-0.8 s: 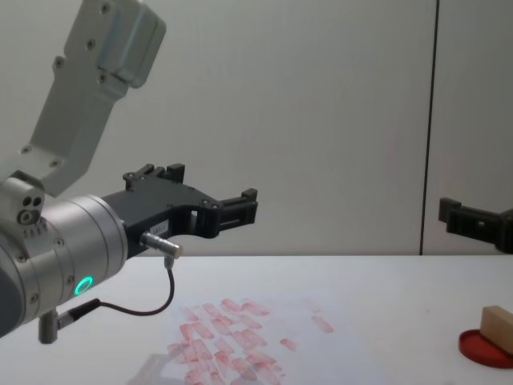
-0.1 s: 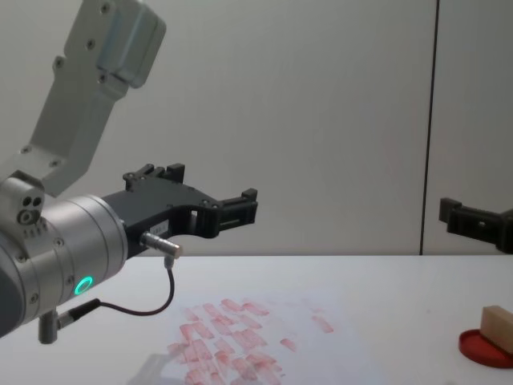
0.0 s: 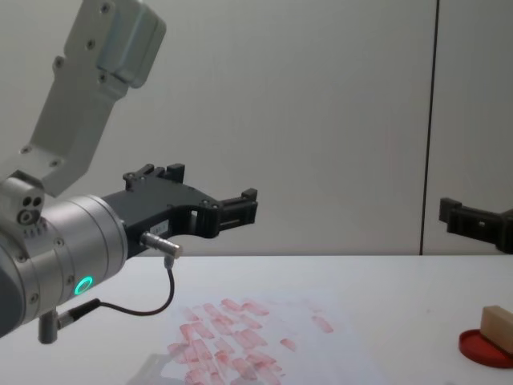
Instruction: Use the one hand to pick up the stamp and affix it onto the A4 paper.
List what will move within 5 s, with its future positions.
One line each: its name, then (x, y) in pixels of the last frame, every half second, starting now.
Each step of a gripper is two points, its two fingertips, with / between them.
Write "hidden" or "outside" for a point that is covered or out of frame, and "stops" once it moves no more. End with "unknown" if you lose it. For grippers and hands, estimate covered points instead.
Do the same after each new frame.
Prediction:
wooden stamp: (501, 330) (501, 330) (501, 330) (501, 330) (501, 330) (501, 330) (502, 329) (505, 330) (507, 335) (502, 329) (480, 278)
robot's right gripper: (440, 210)/(511, 197) (440, 210)/(511, 197) (440, 210)/(511, 197) (457, 229)/outside (466, 263)/outside (462, 294)/outside (481, 311)/outside (497, 315)/(511, 313) (499, 328)/outside (495, 325)/(510, 323) (473, 252)/(487, 249)

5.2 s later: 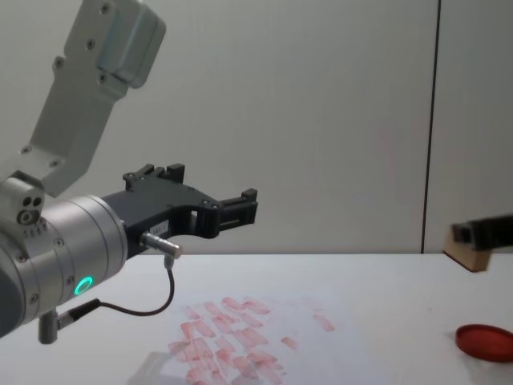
wooden stamp: (467, 248) (398, 265) (356, 312) (329, 337) (320, 341) (318, 342) (324, 329) (356, 265) (409, 266) (465, 285) (505, 304)
round red ink pad: (487, 343) (487, 343) (487, 343) (486, 345) (483, 351) (483, 353) (489, 342) stops
white A4 paper with red marks: (269, 346) (269, 346) (269, 346) (264, 346) (256, 350) (256, 351) (260, 340) stops
robot's right gripper: (454, 232)/(468, 229) (385, 250)/(399, 246) (336, 303)/(349, 298) (315, 326)/(328, 321) (307, 336)/(319, 330) (306, 343)/(319, 337) (310, 327)/(323, 322) (338, 250)/(351, 245) (425, 229)/(439, 225) (488, 270)/(503, 266) (502, 291)/outside

